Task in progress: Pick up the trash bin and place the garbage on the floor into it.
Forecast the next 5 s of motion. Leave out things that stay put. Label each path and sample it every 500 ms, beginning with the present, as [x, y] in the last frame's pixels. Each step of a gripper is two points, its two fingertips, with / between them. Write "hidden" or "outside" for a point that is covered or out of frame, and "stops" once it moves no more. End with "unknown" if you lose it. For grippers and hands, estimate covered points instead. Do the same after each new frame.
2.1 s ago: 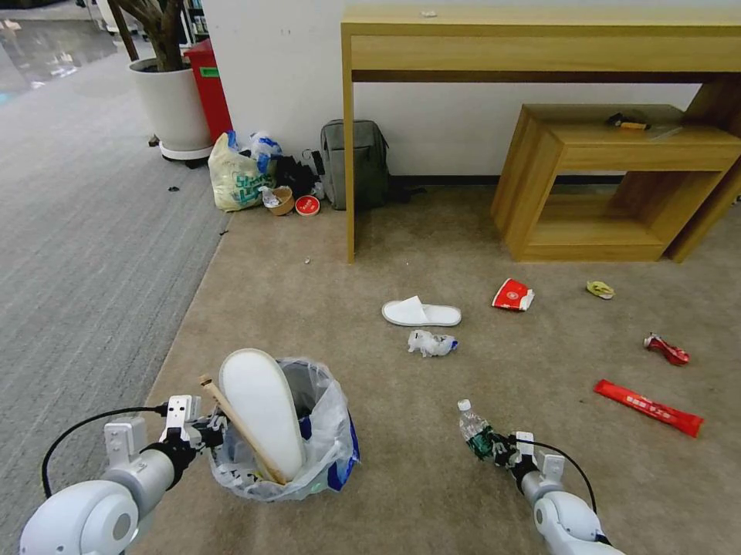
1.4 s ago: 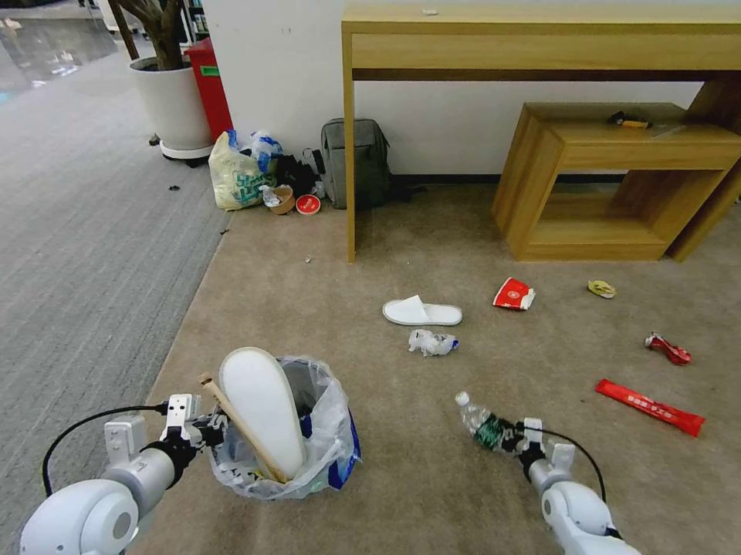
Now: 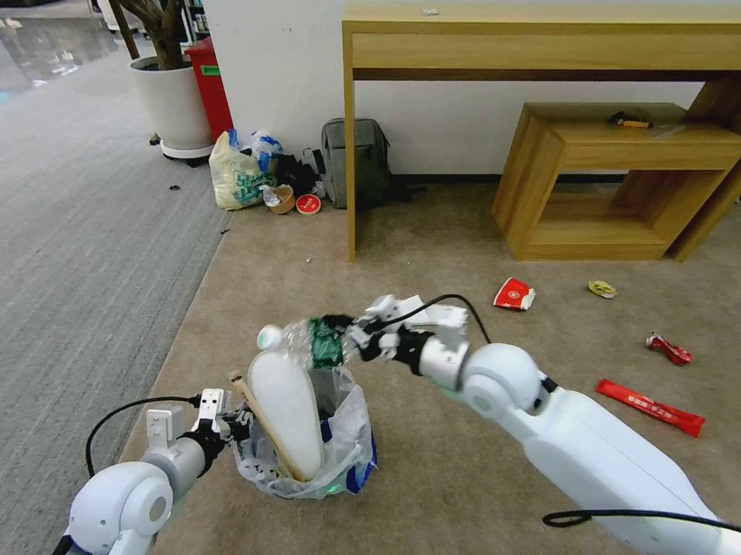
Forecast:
clear plastic bottle with green label: [309, 343] [281, 390] [286, 406] [294, 399] [300, 406] [307, 411] [313, 413] [311, 423] [309, 432] [310, 437] [311, 442]
crumpled white plastic bag: hidden [432, 343] [432, 343] [432, 343] [432, 343] [432, 343] [432, 343] [432, 343] [428, 343] [411, 343] [394, 343]
white slipper: [421, 313] [421, 313] [421, 313] [421, 313] [421, 313] [421, 313] [421, 313] [421, 313] [418, 313] [402, 313] [386, 313]
robot's right gripper: [325, 321]/[325, 321] [292, 363]/[292, 363] [292, 380]/[292, 381] [303, 366]/[303, 366] [307, 380]/[307, 380] [309, 368]/[305, 383] [341, 323]/[317, 361] [428, 299]/[388, 322] [483, 316]/[439, 330] stops

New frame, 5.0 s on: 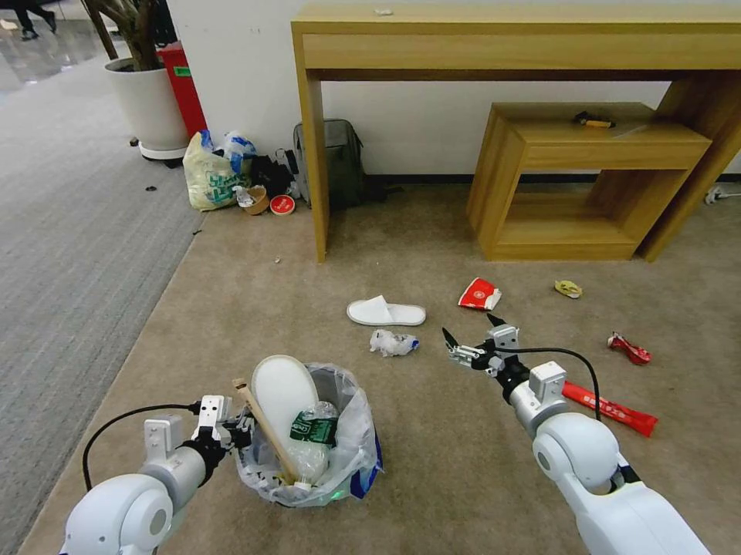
crumpled white plastic bag: [394, 343] [395, 343] [395, 353] [396, 357] [400, 370] [423, 384] [432, 416] [437, 437] stops
white slipper: [386, 313] [388, 313] [388, 320] [388, 325] [391, 335] [412, 347] [421, 372] [423, 388] stops
robot's right gripper: [488, 315]/[443, 330] [485, 313]/[441, 327] [484, 319]/[439, 333] [483, 319]/[439, 332] [480, 320]/[436, 334] [477, 321]/[434, 335] [475, 322]/[431, 336] [476, 337]/[438, 358] [459, 396]/[440, 432] [461, 419]/[446, 455] [446, 419]/[431, 452]

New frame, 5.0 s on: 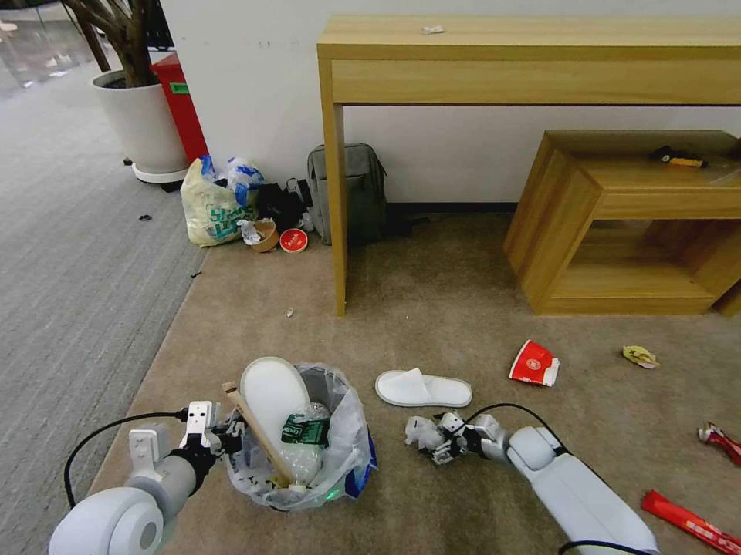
blue trash bin with plastic liner: [301, 437] [301, 439] [301, 440] [303, 441] [301, 441] [304, 442] [317, 442] stops
clear plastic bottle with green label: [303, 444] [303, 446] [303, 447] [306, 447] [303, 446] [307, 447] [320, 447] stops
crumpled white plastic bag: [434, 436] [425, 431] [436, 425] [452, 414] [449, 371] [390, 318] [308, 372] [307, 386] [306, 400] [303, 462] [300, 462]
robot's left gripper: [251, 414]/[251, 414] [252, 417]/[252, 417] [253, 417]/[253, 417] [254, 417]/[254, 417] [252, 416]/[253, 416] [257, 416]/[257, 416] [271, 414]/[272, 414] stops
robot's right gripper: [446, 419]/[431, 452] [428, 423]/[418, 443] [434, 422]/[423, 441] [446, 417]/[443, 421] [441, 370]/[441, 370] [371, 325]/[371, 325] [295, 387]/[295, 387] [304, 386]/[295, 406] [313, 372]/[291, 421] [320, 364]/[295, 415] [374, 326]/[344, 361]

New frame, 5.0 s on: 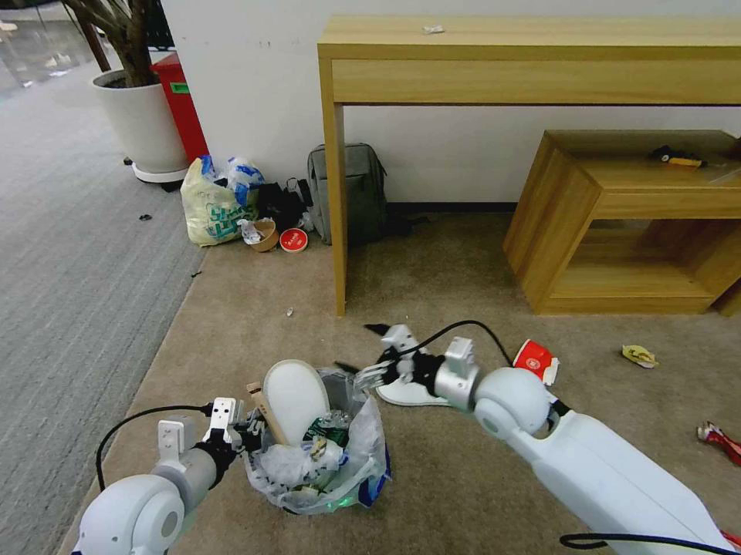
robot's right gripper: [374, 326]/[344, 361] [438, 334]/[407, 354] [454, 357]/[424, 374] [446, 365]/[418, 381] [419, 376]/[395, 397] [420, 377]/[401, 390] [416, 382]/[410, 386] [418, 378]/[418, 378] [421, 373]/[418, 374] [431, 377]/[419, 392] [434, 377]/[413, 399]

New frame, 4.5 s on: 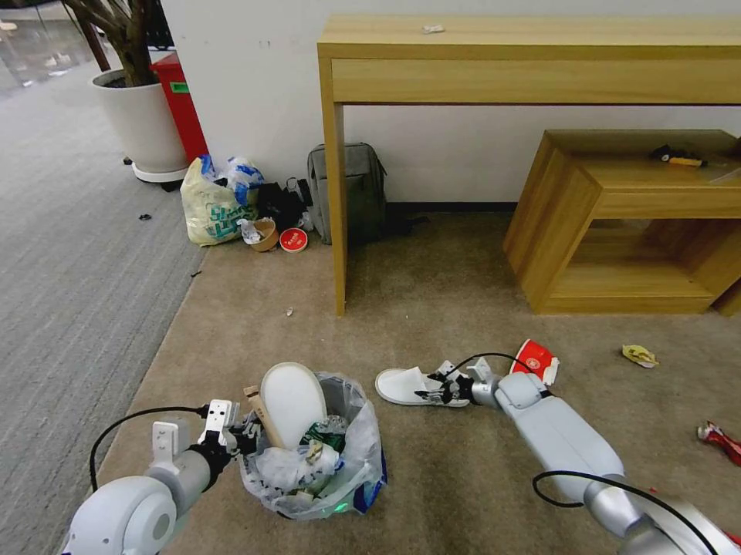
blue trash bin with plastic liner: [313, 445] [314, 447] [315, 449] [316, 450] [316, 450] [317, 448] [322, 444] [331, 436] [336, 428] stops
clear plastic bottle with green label: [322, 451] [324, 453] [325, 454] [326, 456] [326, 455] [327, 453] [333, 449] [341, 441] [344, 431] stops
crumpled white plastic bag: [298, 467] [299, 469] [300, 471] [301, 472] [301, 471] [302, 468] [309, 463] [317, 454] [322, 445] stops
white slipper: [423, 388] [422, 388] [421, 388] [421, 388] [423, 382] [433, 351] [419, 305] [364, 309] [321, 363] [305, 378] [298, 388]
robot's left gripper: [268, 418]/[268, 418] [268, 419]/[268, 419] [269, 420]/[269, 420] [271, 421]/[271, 421] [271, 420]/[271, 420] [271, 418]/[271, 418] [280, 414]/[280, 414] [290, 404]/[291, 404] stops
robot's right gripper: [431, 377]/[419, 392] [434, 377]/[413, 399] [429, 382]/[411, 399] [419, 388]/[414, 394] [416, 385]/[416, 385] [427, 352]/[427, 352] [418, 299]/[418, 299] [341, 313]/[341, 314] [315, 373]/[315, 373] [303, 379]/[303, 379] [286, 408]/[286, 408]

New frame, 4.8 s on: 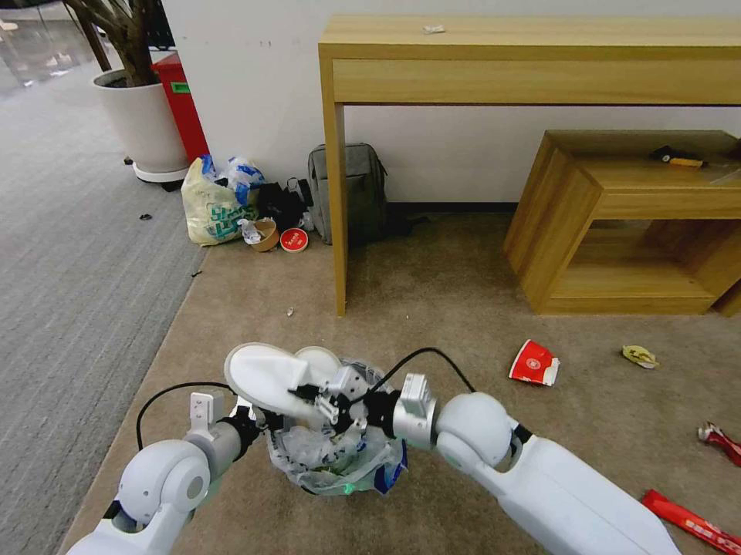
blue trash bin with plastic liner: [336, 428] [335, 426] [335, 425] [335, 423] [331, 421] [325, 422] [322, 426] [320, 430] [318, 434] stops
clear plastic bottle with green label: [344, 431] [344, 430] [343, 428] [343, 427] [339, 425] [333, 425] [330, 429] [328, 434] [326, 439] stops
crumpled white plastic bag: [322, 445] [323, 446] [324, 447] [325, 447] [324, 447] [321, 447] [319, 451] [317, 456] [315, 460] stops
white slipper: [295, 387] [303, 388] [311, 390] [320, 391] [311, 386] [305, 394] [301, 401] [297, 406] [294, 411] stops
robot's left gripper: [294, 400]/[294, 400] [293, 398]/[293, 398] [292, 397]/[292, 397] [291, 396]/[292, 396] [286, 394]/[286, 394] [282, 395]/[283, 395] [272, 402]/[272, 402] [273, 407]/[273, 407] stops
robot's right gripper: [291, 394]/[291, 394] [293, 397]/[293, 397] [298, 405]/[298, 405] [318, 391]/[313, 399] [334, 369]/[314, 403] [362, 340]/[329, 385] [425, 303]/[385, 331] [469, 322]/[426, 344] [475, 324]/[432, 347] [474, 327]/[431, 350] [470, 330]/[428, 353]

